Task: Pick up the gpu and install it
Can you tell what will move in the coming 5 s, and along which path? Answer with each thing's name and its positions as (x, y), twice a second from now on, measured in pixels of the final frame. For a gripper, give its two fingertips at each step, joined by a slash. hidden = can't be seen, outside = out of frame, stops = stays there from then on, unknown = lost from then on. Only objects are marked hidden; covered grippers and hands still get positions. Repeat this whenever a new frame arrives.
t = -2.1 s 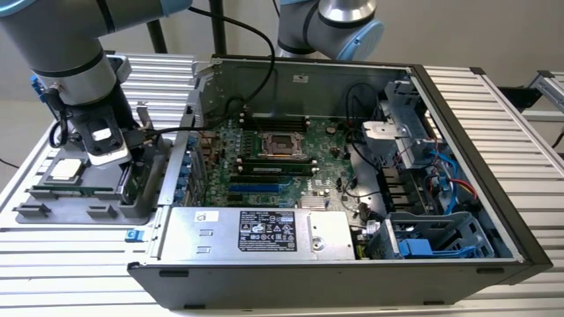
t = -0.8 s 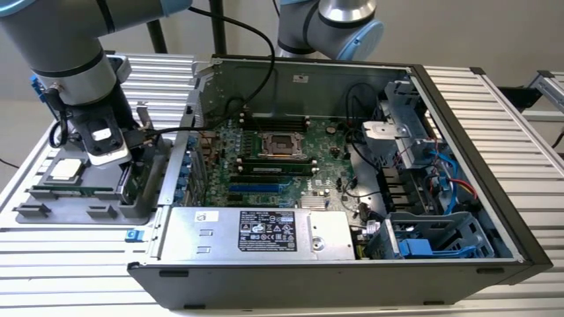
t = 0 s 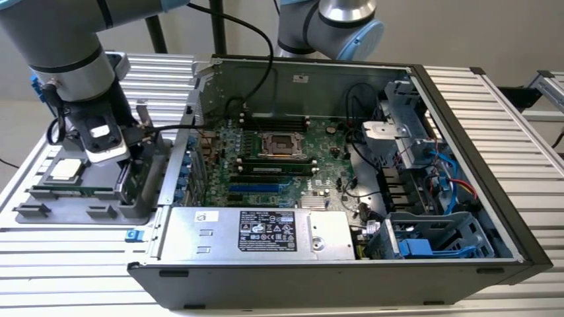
black robot gripper: (128, 161)/(137, 161) (127, 159)/(136, 159) (126, 157)/(135, 157) (126, 156)/(134, 156) (125, 155)/(134, 155) (125, 154)/(133, 154) (124, 154)/(133, 154) stops

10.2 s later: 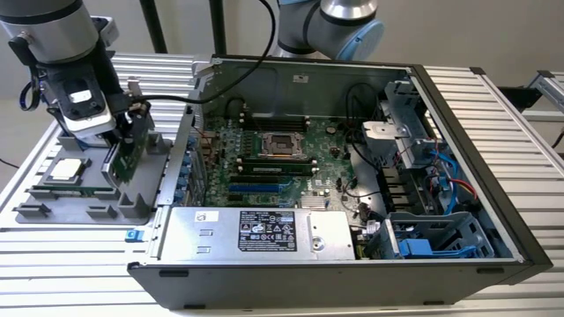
green graphics card: (125, 149) (125, 148) (125, 147) (124, 146) (123, 144) (122, 142) (121, 140) (121, 137) (120, 136) stops
black robot gripper: (116, 140)/(126, 140) (116, 139)/(126, 139) (115, 138)/(125, 138) (114, 136)/(125, 136) (113, 134)/(124, 134) (112, 132)/(123, 132) (111, 129)/(122, 129) (110, 127)/(121, 127) (109, 125)/(120, 125) (108, 123)/(119, 123) (106, 121)/(118, 121)

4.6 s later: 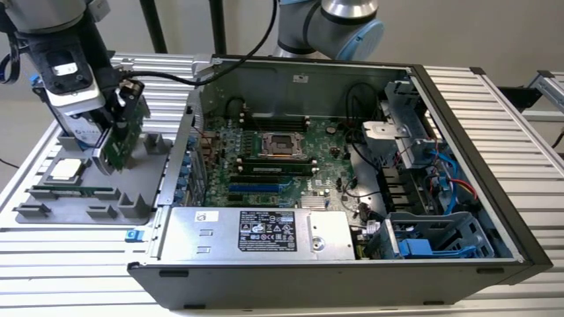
green graphics card: (118, 134) (118, 132) (117, 130) (115, 127) (115, 125) (114, 122) (113, 119) (112, 117) (111, 115) (111, 113) (110, 111)
black robot gripper: (107, 122)/(119, 122) (106, 120)/(118, 120) (106, 117)/(117, 117) (105, 115)/(116, 115) (103, 112)/(115, 112) (102, 110)/(114, 110) (101, 107)/(113, 107) (100, 105)/(112, 105) (99, 102)/(111, 102) (98, 100)/(111, 100) (98, 97)/(110, 97)

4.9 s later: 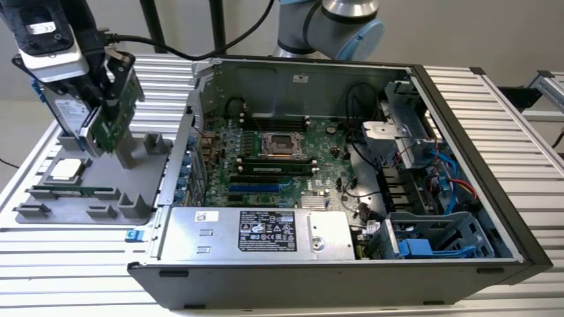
green graphics card: (110, 111) (109, 109) (108, 106) (107, 104) (106, 101) (105, 99) (104, 97) (102, 94) (101, 92) stops
black robot gripper: (98, 98)/(110, 98) (97, 96)/(109, 96) (95, 93)/(108, 93) (94, 91)/(107, 91) (93, 88)/(106, 88) (92, 85)/(105, 85) (90, 83)/(104, 83) (89, 80)/(102, 80) (87, 77)/(100, 77) stops

